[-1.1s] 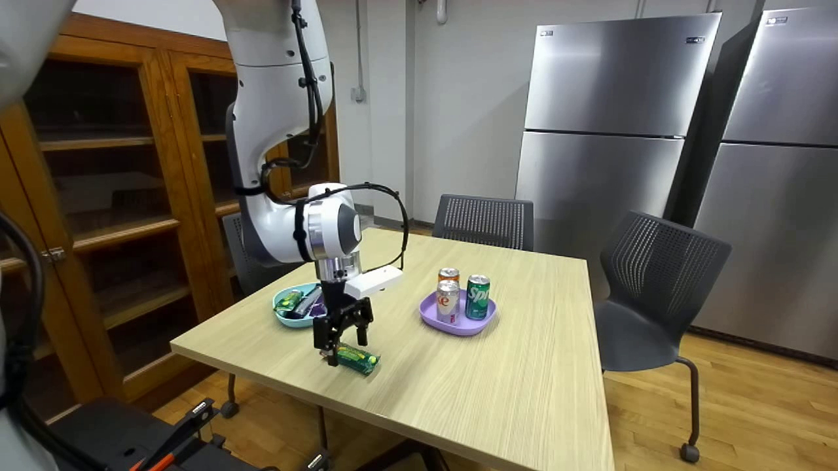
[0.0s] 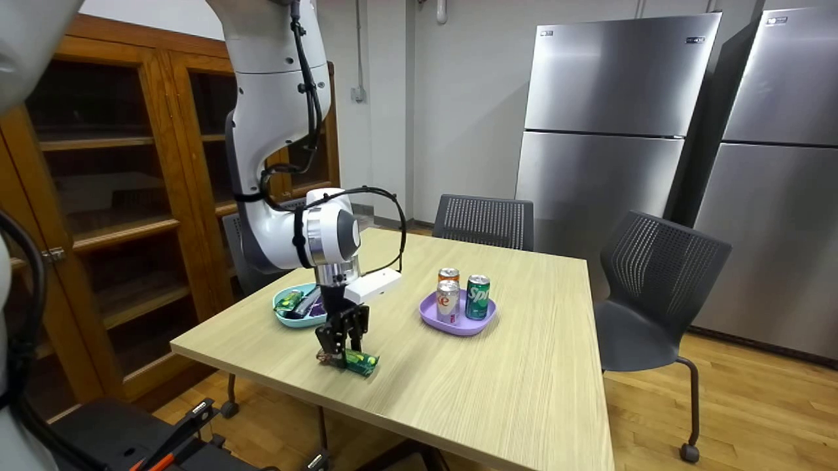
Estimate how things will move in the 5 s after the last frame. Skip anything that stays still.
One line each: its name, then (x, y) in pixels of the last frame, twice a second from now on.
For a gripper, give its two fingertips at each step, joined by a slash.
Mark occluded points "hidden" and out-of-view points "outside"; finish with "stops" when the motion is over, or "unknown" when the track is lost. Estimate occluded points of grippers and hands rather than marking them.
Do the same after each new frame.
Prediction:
green snack bar: (348, 358) (352, 349) (348, 322) (321, 306) (301, 296) (296, 292) (301, 295) stops
gripper: (356, 355)/(342, 367) (358, 348)/(349, 356) (356, 322)/(346, 330) (329, 306)/(315, 313) (308, 298)/(293, 303) (307, 293)/(292, 297) (313, 295)/(300, 298) (322, 292)/(296, 295) (325, 281)/(291, 286) (327, 270)/(290, 278) (337, 262)/(298, 270)

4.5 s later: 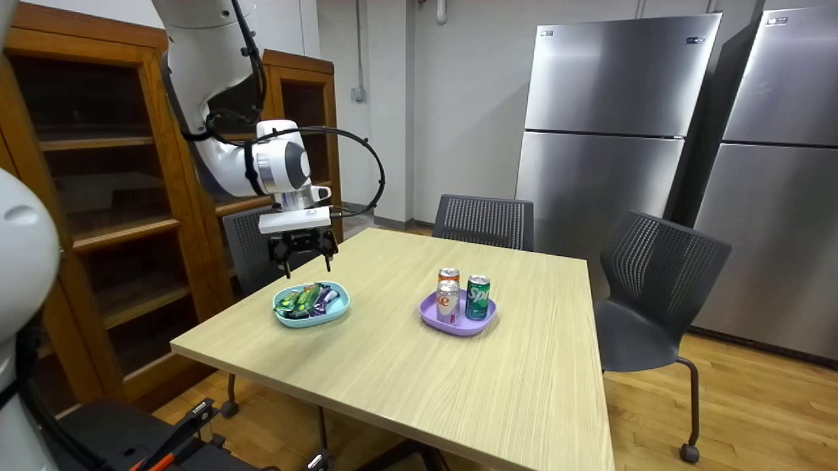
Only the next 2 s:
gripper: (327, 270)/(291, 277) (338, 262)/(299, 269) (352, 259)/(310, 266) (366, 260)/(322, 267) (366, 260)/(322, 268)

